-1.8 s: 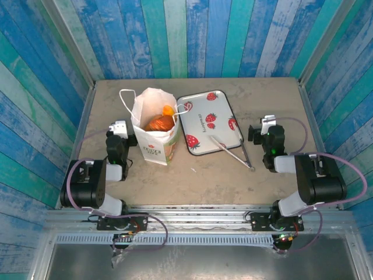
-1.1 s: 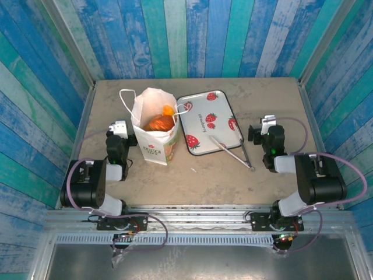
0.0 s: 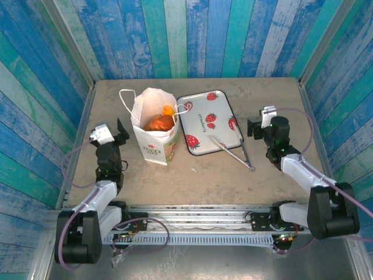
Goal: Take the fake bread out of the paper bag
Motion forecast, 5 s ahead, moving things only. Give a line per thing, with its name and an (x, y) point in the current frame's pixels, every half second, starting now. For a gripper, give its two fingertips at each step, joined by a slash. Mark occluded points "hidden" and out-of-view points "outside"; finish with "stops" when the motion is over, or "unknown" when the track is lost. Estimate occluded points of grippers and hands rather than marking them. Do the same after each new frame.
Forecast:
white paper bag: (156, 126) (156, 126) (156, 126) (156, 126) (156, 126) (156, 126) (155, 124) (148, 116) (143, 108) (141, 103) (145, 103)
metal tongs with white tips: (236, 149) (236, 149) (236, 149) (236, 149) (236, 149) (236, 149) (236, 149) (235, 149) (232, 150) (231, 150) (229, 151)
brown triangular pastry: (161, 124) (161, 124) (161, 124) (161, 124) (161, 124) (161, 124) (159, 123) (153, 117) (147, 109) (145, 106) (151, 107)
small yellow croissant: (168, 113) (168, 113) (168, 113) (168, 113) (168, 113) (168, 113) (169, 111) (161, 105) (149, 96) (145, 92) (153, 94)
long golden bread loaf: (152, 123) (152, 123) (152, 123) (152, 123) (152, 123) (152, 123) (151, 123) (146, 113) (139, 104) (136, 98) (141, 97)
robot's left gripper: (98, 127)/(118, 120) (96, 129)/(116, 121) (96, 129)/(115, 121) (75, 106)/(94, 92) (108, 97)/(129, 91) (128, 113)/(143, 110) (133, 104)/(138, 103) (130, 93)/(130, 93) (127, 81)/(127, 81) (130, 81)/(130, 81) (134, 79)/(134, 79)
robot's right gripper: (249, 121)/(270, 117) (236, 142)/(256, 140) (231, 152)/(249, 152) (230, 153)/(248, 154) (229, 153)/(246, 154) (228, 154)/(246, 154) (228, 154)/(246, 154) (226, 155)/(243, 155) (221, 157)/(239, 156) (219, 157)/(238, 156) (218, 158)/(237, 157)

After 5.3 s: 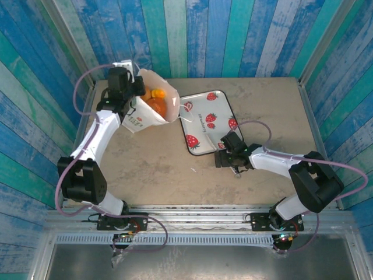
white paper bag: (148, 103) (150, 102) (153, 102) (153, 102) (153, 102) (153, 103) (153, 106) (154, 110) (155, 114) (157, 116) (158, 117)
metal tongs with white tips: (227, 152) (226, 152) (225, 153) (225, 154) (226, 156) (220, 145) (214, 139) (207, 133) (200, 127) (191, 135) (183, 135)
brown triangular pastry: (156, 108) (159, 108) (161, 108) (161, 108) (161, 109) (161, 109) (161, 113) (160, 116) (160, 120) stops
small yellow croissant: (158, 93) (161, 94) (165, 94) (165, 94) (165, 94) (165, 94) (165, 97) (165, 101) (164, 104) stops
long golden bread loaf: (144, 96) (147, 96) (150, 96) (150, 96) (150, 96) (150, 96) (151, 98) (152, 101) (153, 104) stops
robot's left gripper: (139, 79)/(139, 79) (144, 78)/(144, 78) (144, 78)/(144, 78) (144, 78)/(144, 78) (144, 79)/(144, 79) (144, 80)/(144, 80) (144, 82)/(144, 82) (146, 87)/(146, 87) (152, 94)/(152, 94) (156, 98)/(156, 98) (156, 99)/(156, 99)
robot's right gripper: (217, 160)/(236, 159) (220, 160)/(233, 159) (220, 161)/(230, 160) (218, 162)/(230, 161) (225, 166)/(229, 165) (218, 151)/(223, 151) (218, 143)/(224, 143) (216, 139)/(219, 139) (197, 132)/(201, 131) (188, 141)/(193, 141) (180, 140)/(188, 141)

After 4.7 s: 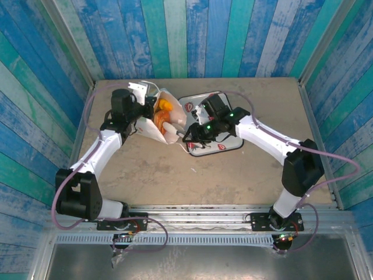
metal tongs with white tips: (186, 136) (181, 134) (182, 133) (182, 133) (186, 130) (198, 127) (226, 126) (234, 129) (241, 132) (241, 133) (239, 135)
brown triangular pastry: (161, 121) (162, 122) (163, 122) (163, 122) (167, 119) (178, 111) (207, 104) (217, 114) (228, 125) (228, 128) (226, 131)
robot's right gripper: (184, 141)/(191, 141) (178, 139)/(186, 140) (176, 137)/(184, 138) (180, 137)/(185, 137) (182, 138)/(187, 137) (194, 133)/(199, 131) (227, 132)/(233, 130) (239, 140)/(244, 138) (242, 142)/(247, 140) (241, 143)/(245, 141) (236, 145)/(243, 142)

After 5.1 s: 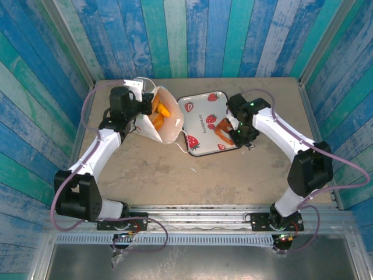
metal tongs with white tips: (238, 136) (219, 133) (200, 130) (185, 127) (181, 122) (178, 120) (177, 121) (178, 122) (180, 125) (187, 130) (214, 125)
small yellow croissant: (163, 110) (164, 110) (164, 110) (165, 110) (166, 111) (166, 111) (166, 111) (166, 110) (165, 112) (165, 117) (190, 105)
robot's right gripper: (236, 145)/(243, 142) (234, 138)/(241, 135) (206, 135)/(212, 131) (183, 135)/(189, 130) (180, 129)/(186, 125) (178, 128)/(186, 123) (180, 129)/(187, 124) (181, 129)/(185, 126) (180, 129)/(184, 126) (187, 138)/(191, 136) (211, 134)/(215, 134)

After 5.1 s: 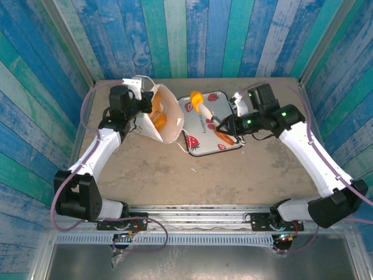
metal tongs with white tips: (221, 124) (229, 117) (226, 117) (226, 112) (229, 111) (233, 112) (235, 113) (234, 114) (217, 123) (200, 130) (187, 132)
small yellow croissant: (197, 101) (211, 98) (213, 105) (211, 99) (212, 98) (213, 99) (215, 100) (215, 100) (215, 100) hidden (215, 100)
long golden bread loaf: (154, 104) (156, 106) (156, 106) (156, 106) (156, 106) (156, 106) (156, 106) (156, 106) (158, 107) (160, 109) (161, 109)
robot's right gripper: (217, 130)/(221, 129) (226, 121)/(229, 122) (223, 121)/(226, 123) (222, 114)/(224, 117) (225, 115)/(229, 119) (229, 114)/(233, 119) (232, 115)/(236, 120) (235, 116)/(238, 118) (211, 128)/(215, 127) (198, 137)/(202, 134) (183, 139)/(189, 136)

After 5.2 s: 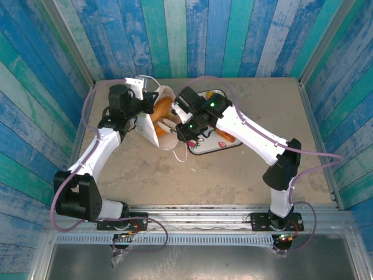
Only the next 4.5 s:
metal tongs with white tips: (182, 132) (178, 128) (174, 124) (173, 124) (175, 123) (181, 124) (182, 119) (182, 122) (182, 127) (180, 124)
robot's right gripper: (179, 139)/(186, 135) (177, 134)/(186, 130) (172, 130)/(182, 128) (169, 129)/(179, 127) (172, 127)/(175, 126) (181, 129)/(184, 128) (179, 125)/(183, 125) (180, 130)/(185, 128) (179, 134)/(187, 133) (178, 130)/(187, 130)

